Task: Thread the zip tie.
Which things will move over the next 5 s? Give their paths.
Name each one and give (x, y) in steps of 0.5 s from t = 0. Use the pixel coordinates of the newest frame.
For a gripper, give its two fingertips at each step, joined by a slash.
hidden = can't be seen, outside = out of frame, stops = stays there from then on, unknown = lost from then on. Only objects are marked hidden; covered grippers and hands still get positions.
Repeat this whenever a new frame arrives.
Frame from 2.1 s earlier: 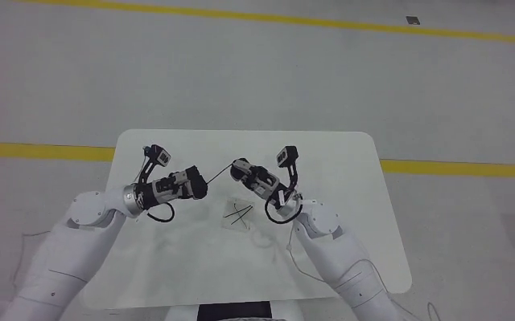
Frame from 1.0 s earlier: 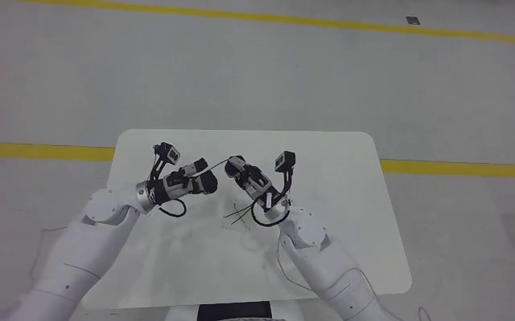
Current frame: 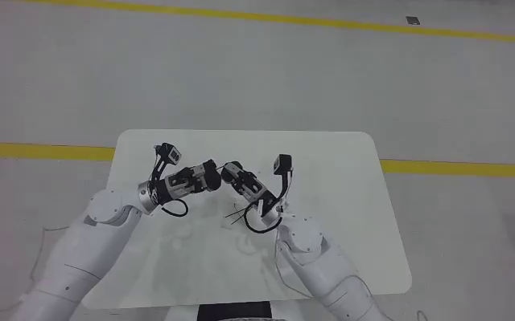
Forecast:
black zip tie: (212, 170) (212, 173) (213, 174) (211, 175) (210, 175) (208, 176) (207, 177) (204, 178) (196, 191) (191, 195) (188, 205)
left gripper: (215, 165)/(220, 177) (217, 170)/(219, 174) (219, 171)/(220, 175) (220, 172)/(220, 176) (220, 172)/(220, 176) (220, 172)/(220, 176) (220, 172)/(220, 176) (218, 173)/(219, 177) (210, 189)/(210, 193) (204, 194)/(204, 197) (201, 205)/(201, 209)
right gripper: (226, 164)/(224, 167) (227, 167)/(225, 170) (229, 167)/(227, 170) (227, 168)/(225, 171) (227, 169)/(225, 172) (226, 170)/(224, 173) (224, 171)/(223, 174) (228, 166)/(227, 177) (238, 166)/(231, 189) stops

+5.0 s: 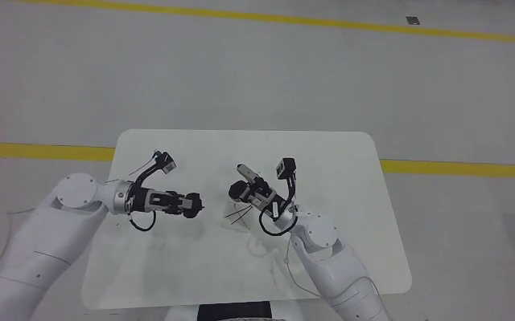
black zip tie: (188, 205) (183, 205) (178, 198) (169, 191) stops
left gripper: (201, 205)/(201, 209) (197, 206)/(196, 209) (192, 198)/(192, 201) (184, 190)/(184, 193) stops
right gripper: (238, 166)/(231, 189) (238, 166)/(231, 189) (238, 166)/(231, 189) (238, 166)/(231, 189) (230, 178)/(233, 194) (220, 193)/(235, 201) (215, 210)/(234, 211) (213, 221)/(235, 217) (212, 230)/(235, 221) (211, 236)/(234, 224) (212, 235)/(237, 219)

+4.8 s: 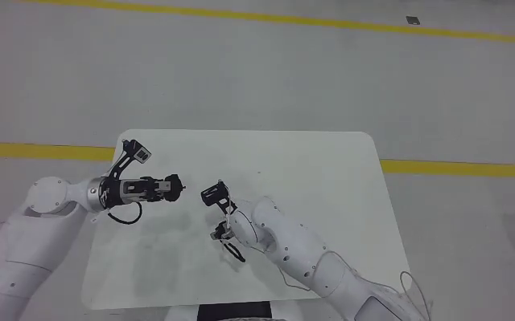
black zip tie: hidden hidden hidden hidden hidden hidden hidden hidden hidden (227, 213) (218, 206)
right gripper: (212, 236)/(234, 223) (212, 234)/(241, 213) (220, 226)/(242, 214) (227, 222)/(243, 214) (232, 220)/(243, 215) (236, 218)/(242, 216) (238, 217)/(241, 216) (235, 217)/(239, 215) (231, 217)/(235, 215) (226, 210)/(228, 208) (217, 202)/(220, 200)

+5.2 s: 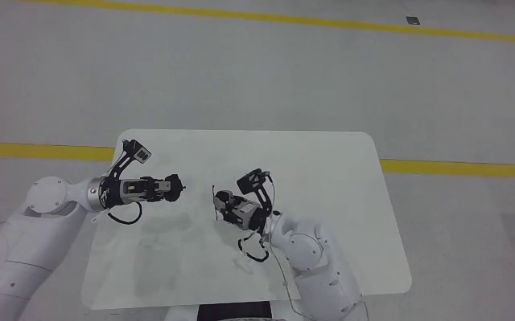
black zip tie: (167, 188) (167, 188) (182, 192) (192, 186) (197, 185) (201, 182) (200, 184) (188, 193) (183, 200) stops
black zip tie: (214, 203) (211, 188) (214, 179) (233, 172) (233, 172) (233, 172) (233, 172) (233, 172) (233, 175) (226, 181) (217, 184)
left gripper: (182, 186)/(182, 189) (182, 186)/(182, 189) (196, 189)/(196, 193) (204, 184)/(205, 187) (210, 181)/(211, 185) (214, 178)/(214, 181) (212, 179)/(213, 183) (201, 190)/(202, 193) (196, 198)/(196, 201) stops
right gripper: (214, 199)/(216, 197) (211, 185)/(213, 184) (215, 176)/(217, 175) (233, 169)/(236, 169) (233, 169)/(236, 169) (233, 169)/(236, 169) (233, 169)/(236, 169) (233, 169)/(236, 169) (233, 173)/(235, 173) (226, 181)/(229, 180) (217, 184)/(220, 183)

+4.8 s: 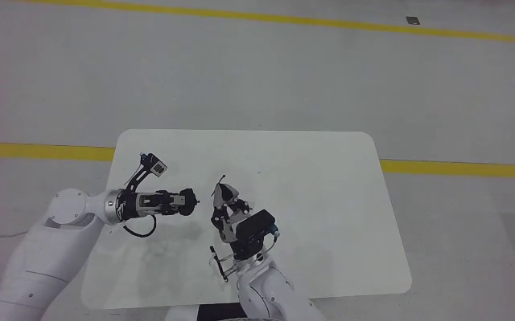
black zip tie: (183, 201) (183, 198) (184, 194) (186, 192) stops
left gripper: (196, 200)/(196, 203) (197, 196)/(197, 199) (198, 193)/(198, 196) (200, 191)/(200, 194) stops

